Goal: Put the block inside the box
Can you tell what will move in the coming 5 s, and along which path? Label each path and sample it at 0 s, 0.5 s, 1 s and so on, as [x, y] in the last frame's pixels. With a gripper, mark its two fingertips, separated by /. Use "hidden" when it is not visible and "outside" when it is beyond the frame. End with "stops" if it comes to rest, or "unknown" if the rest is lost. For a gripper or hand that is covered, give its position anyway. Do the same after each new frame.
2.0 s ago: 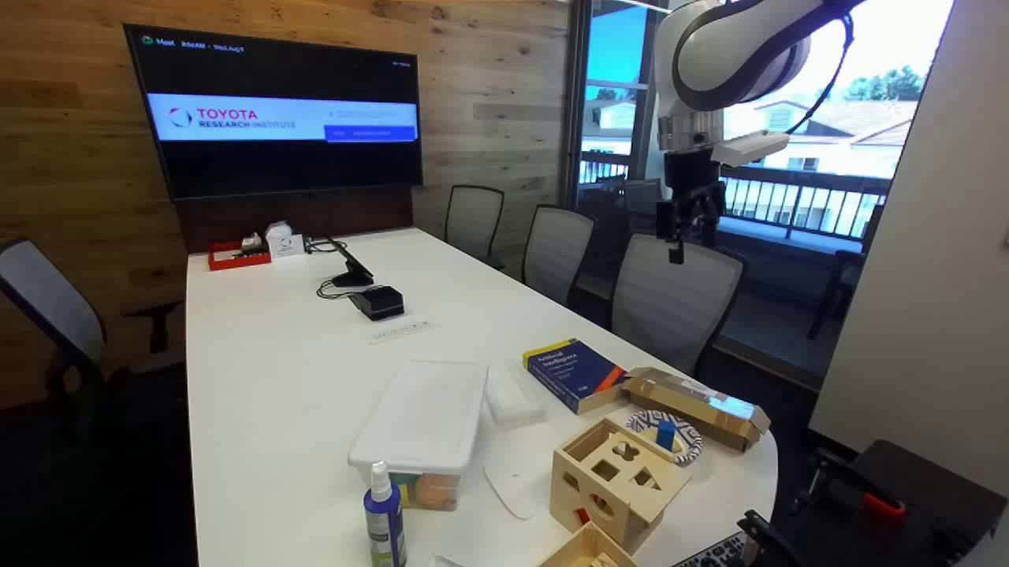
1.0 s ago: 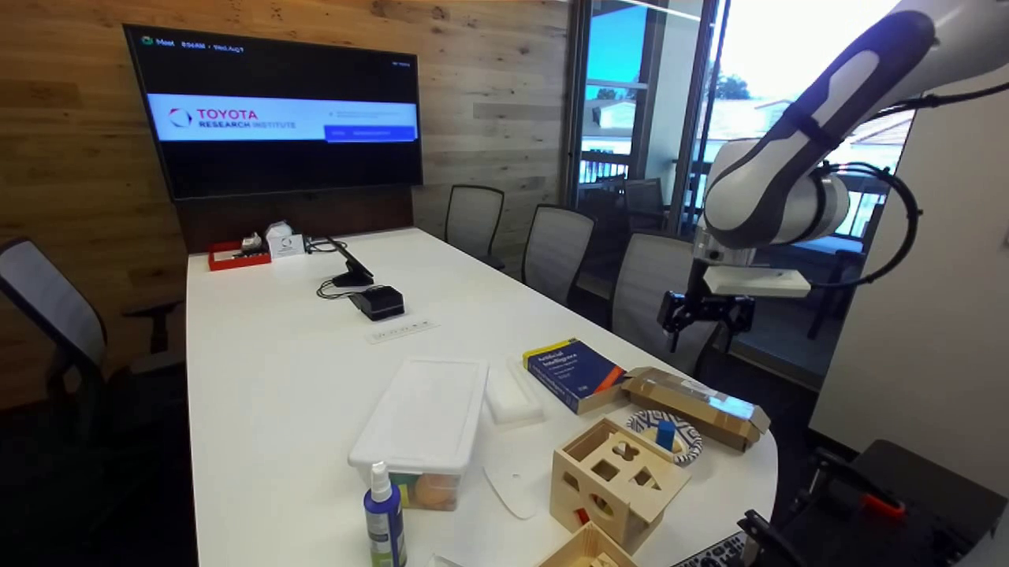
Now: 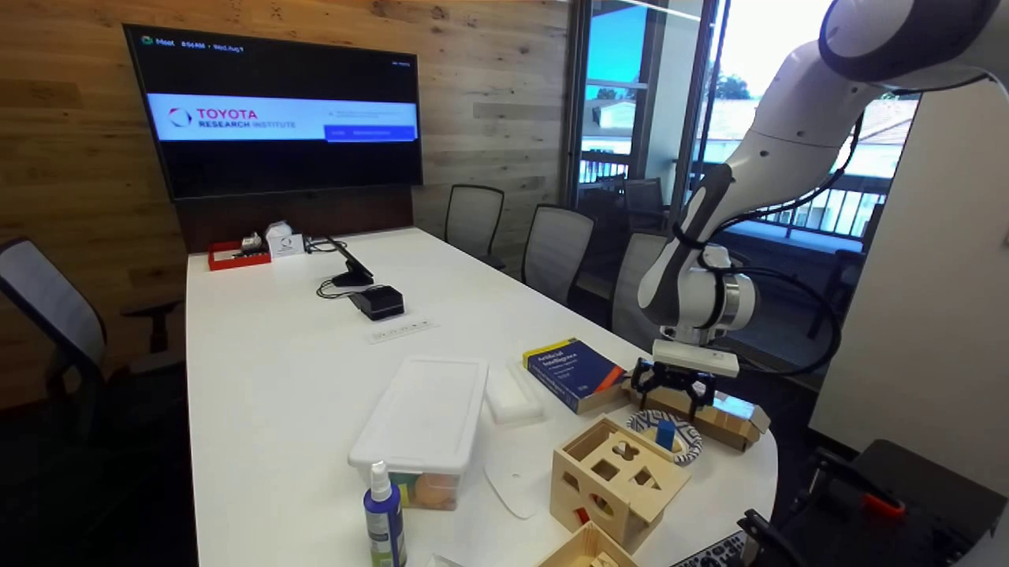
blue block: [665, 435] [665, 435] [663, 432] [658, 428] [651, 401] [627, 381] [618, 402] [617, 427] [614, 440] [612, 453] [606, 457]
gripper: [689, 419]/[645, 409] [688, 432]/[644, 420] [675, 434]/[650, 427] [668, 432]/[652, 428] [660, 397]/[645, 399] [631, 362]/[618, 369] [623, 390]/[612, 398] [625, 423]/[613, 432] [623, 431]/[611, 440] [622, 441]/[610, 450] [614, 444]/[602, 453]

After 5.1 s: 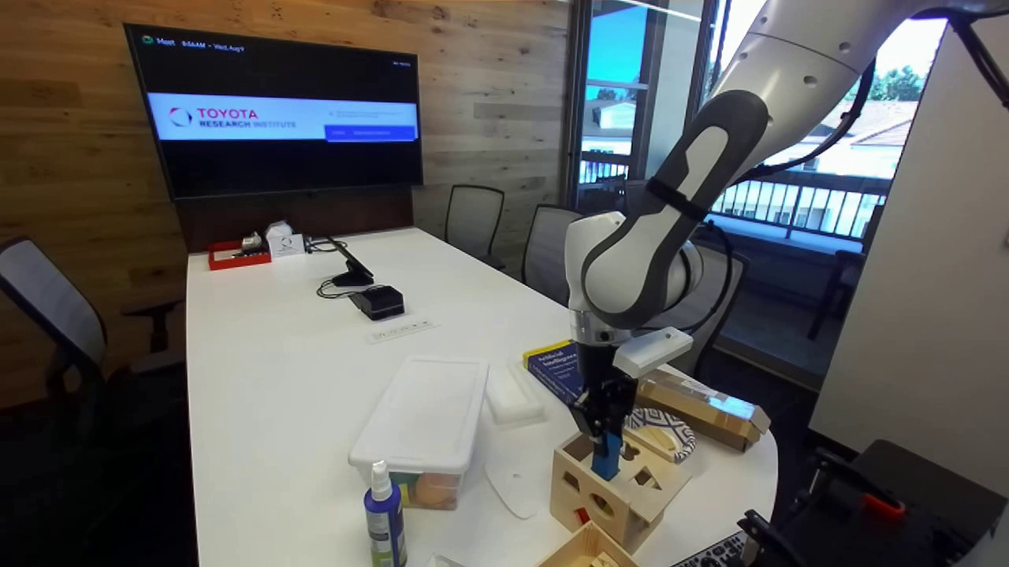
blue block: [605, 457] [605, 457] [605, 471] [604, 480] [604, 480] [604, 480] hidden hidden hidden hidden hidden
gripper: [613, 445]/[601, 453] [612, 446]/[600, 454] [616, 448]/[599, 459] [621, 435]/[584, 454] [605, 459]/[553, 465] [583, 499]/[522, 491] [589, 540]/[529, 519] [595, 561]/[536, 534] [599, 562]/[539, 536] outside outside

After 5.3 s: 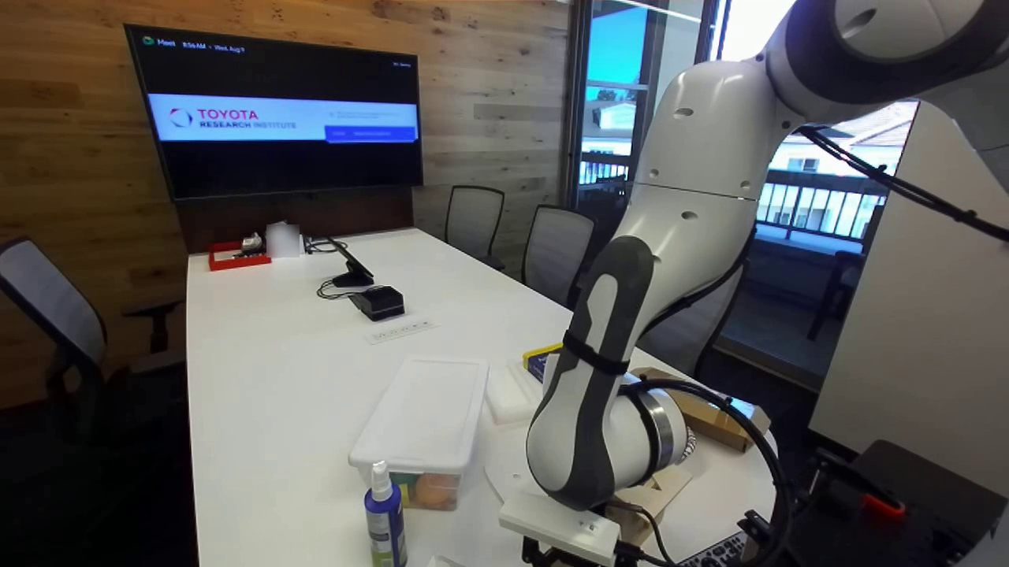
red block: hidden hidden hidden hidden hidden hidden [594, 501] [603, 471] [614, 452] [614, 456] [606, 460]
gripper: outside outside outside outside outside outside [604, 532]/[582, 522] [608, 466]/[589, 457] [622, 454]/[604, 443] [623, 459]/[606, 449] [614, 465]/[599, 453]

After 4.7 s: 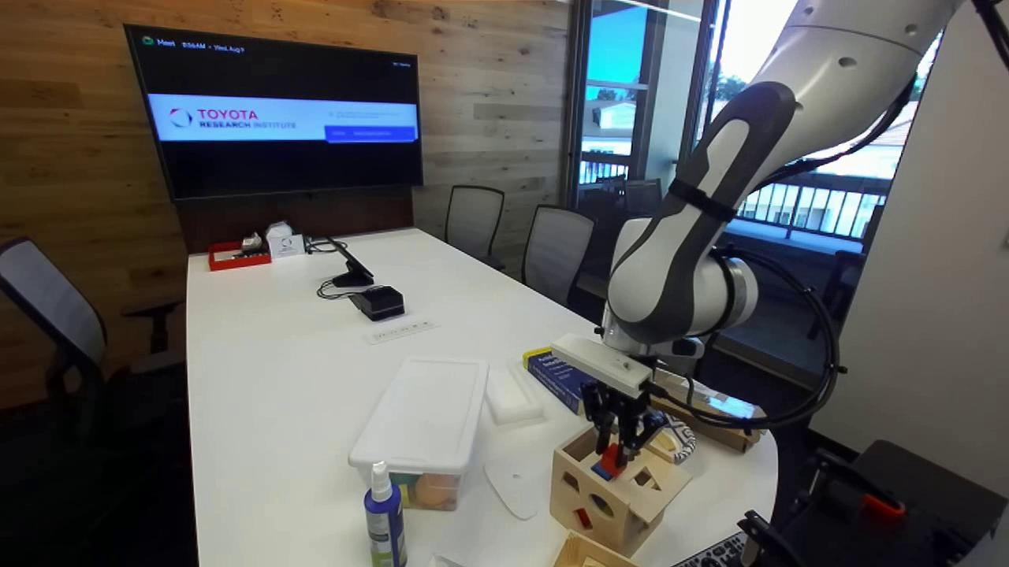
red block: [612, 460] [601, 460] [597, 459] [593, 454] [590, 449] [596, 457] [603, 465] [608, 471] stops
wooden shape sorter box: [610, 488] [610, 488] [609, 488] [604, 485] [599, 482] [598, 482] [597, 482] stops
wooden lid with shape holes: [634, 471] [631, 469] [628, 467] [622, 463] [616, 458] [626, 465] [636, 472] [643, 477] stops
gripper: [619, 462]/[602, 451] [608, 462]/[593, 451] [602, 463]/[587, 451] [605, 460]/[591, 448] [596, 453]/[583, 440] [591, 452]/[577, 440] [618, 478]/[602, 470] [613, 478]/[598, 470] [620, 499]/[591, 484] [630, 502]/[584, 476] [647, 498]/[597, 465]

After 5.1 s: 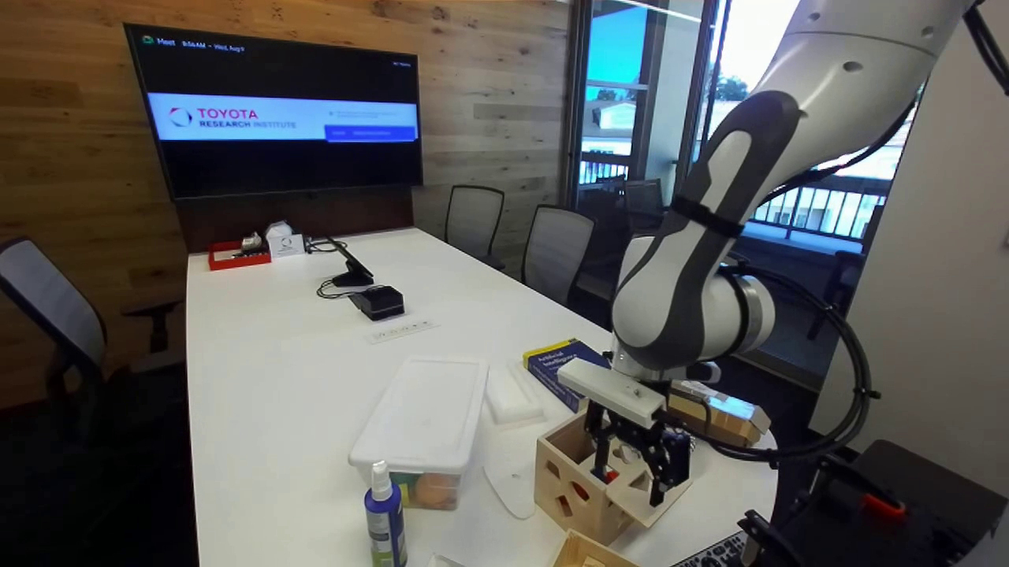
blue block: [610, 479] [610, 479] [610, 479] [610, 479] [600, 471] [586, 461] [575, 450] hidden hidden hidden hidden
red block: [601, 474] [601, 474] [601, 474] [601, 474] [600, 472] [579, 471] [562, 466] [557, 463] stops
wooden shape sorter box: [591, 477] [591, 477] [591, 477] [591, 477] [588, 474] [580, 466] [572, 459] stops
wooden lid with shape holes: [640, 479] [640, 479] [640, 479] [640, 479] [634, 474] [618, 462] [601, 448] [589, 439] [580, 433] [571, 426] [569, 425]
gripper: [652, 499]/[601, 465] [687, 518]/[633, 479] [717, 537]/[662, 501] [735, 554]/[680, 520] [722, 560]/[670, 525] [697, 545]/[648, 506] [680, 531]/[632, 491] [661, 507]/[617, 468] [641, 493]/[600, 456] [654, 506]/[610, 470] [674, 494]/[622, 458]

